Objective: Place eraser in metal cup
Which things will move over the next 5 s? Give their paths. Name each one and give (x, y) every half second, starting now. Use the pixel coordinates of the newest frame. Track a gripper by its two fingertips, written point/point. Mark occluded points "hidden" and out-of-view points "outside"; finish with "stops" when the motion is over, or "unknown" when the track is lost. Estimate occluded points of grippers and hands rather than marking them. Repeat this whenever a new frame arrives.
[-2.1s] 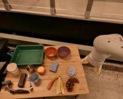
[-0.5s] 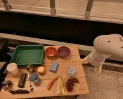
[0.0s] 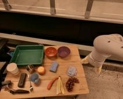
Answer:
robot's right gripper: (83, 63)/(99, 73) (82, 62)/(98, 72) (66, 60)/(83, 65) (61, 60)/(77, 65) (60, 59)/(76, 63) (49, 54)/(65, 56) (34, 51)/(50, 52) (33, 51)/(49, 52) (29, 56)/(45, 56) (22, 61)/(37, 61) (21, 62)/(37, 62)

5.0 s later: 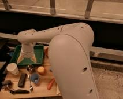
robot's right gripper: (21, 62)/(37, 62) (19, 64)/(34, 64) (17, 67)/(31, 67) (18, 70)/(28, 69) (15, 73)/(25, 73) (18, 73)/(29, 73) (21, 71)/(31, 71) (17, 73)/(28, 72) (16, 74)/(27, 74) (15, 73)/(26, 73) (18, 74)/(28, 74)

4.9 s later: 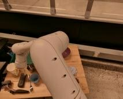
black eraser: (22, 80) (22, 80) (22, 80) (22, 80) (22, 80) (22, 80) (22, 80) (22, 81) (21, 81) (21, 80) (20, 77)
robot's right gripper: (17, 74)/(27, 73) (18, 74)/(29, 73) (18, 74)/(28, 74) (19, 75)/(26, 74) (18, 75)/(29, 74) (19, 75)/(29, 74) (19, 75)/(30, 74) (18, 76)/(29, 76) (20, 77)/(26, 76) (22, 75)/(23, 75) (22, 73)/(23, 73)

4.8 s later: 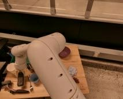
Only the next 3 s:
black eraser: (21, 79) (19, 74) (22, 69) (25, 64) (28, 61) (30, 61) (32, 60)
robot's right gripper: (22, 75)/(23, 74) (21, 70)/(22, 69) (24, 58)/(25, 58) (25, 55)/(26, 55) (30, 58)/(31, 57) (30, 58)/(31, 57) (33, 56)/(34, 55)

